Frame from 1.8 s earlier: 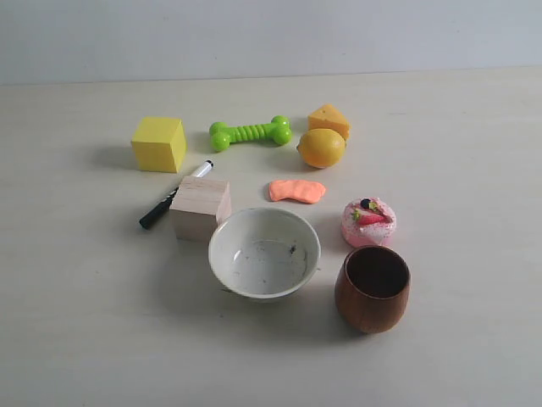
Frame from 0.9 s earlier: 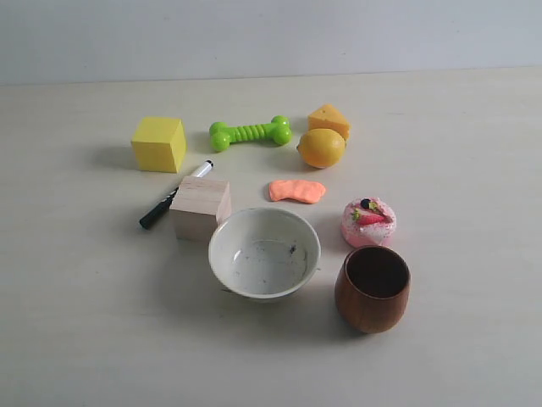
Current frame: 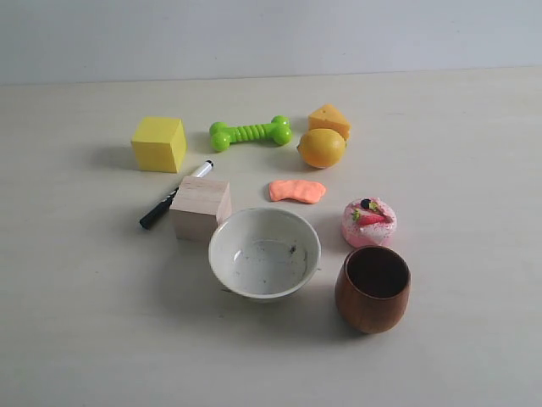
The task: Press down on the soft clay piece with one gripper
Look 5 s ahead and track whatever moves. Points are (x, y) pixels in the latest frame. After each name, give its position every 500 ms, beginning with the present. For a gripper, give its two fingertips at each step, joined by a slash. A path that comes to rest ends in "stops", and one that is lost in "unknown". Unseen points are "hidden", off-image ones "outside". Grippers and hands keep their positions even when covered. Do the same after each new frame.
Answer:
robot's right gripper: outside outside outside (412, 76)/(415, 77) (371, 158)/(374, 158) (323, 102)/(325, 103) (294, 99)/(297, 100) (289, 152)/(292, 152) (289, 169)/(291, 169) (300, 175)/(302, 175) (299, 176)/(301, 176)

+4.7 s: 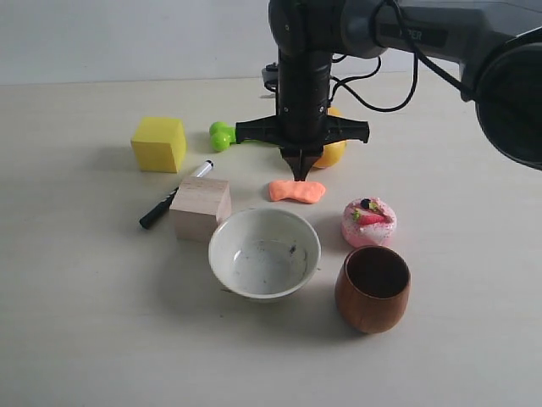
orange soft clay piece: (296, 191) (296, 191) (296, 191) (296, 191) (296, 191) (296, 190) (295, 189) (293, 187) (283, 179) stops
robot's right gripper: (298, 176)/(300, 176) (297, 180)/(299, 180) (291, 193)/(293, 193) (292, 197)/(294, 197) (292, 197)/(294, 197) (284, 197)/(298, 197) (278, 197)/(301, 197) (276, 193)/(300, 193) (277, 180)/(282, 180) (280, 175)/(283, 175) (266, 116)/(268, 116)

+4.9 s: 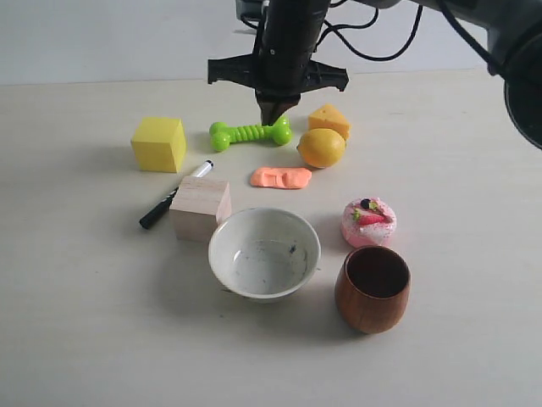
robot's right gripper: (266, 120)/(268, 121) (263, 103)/(264, 103) (343, 99)/(343, 99) outside outside outside outside outside outside outside outside

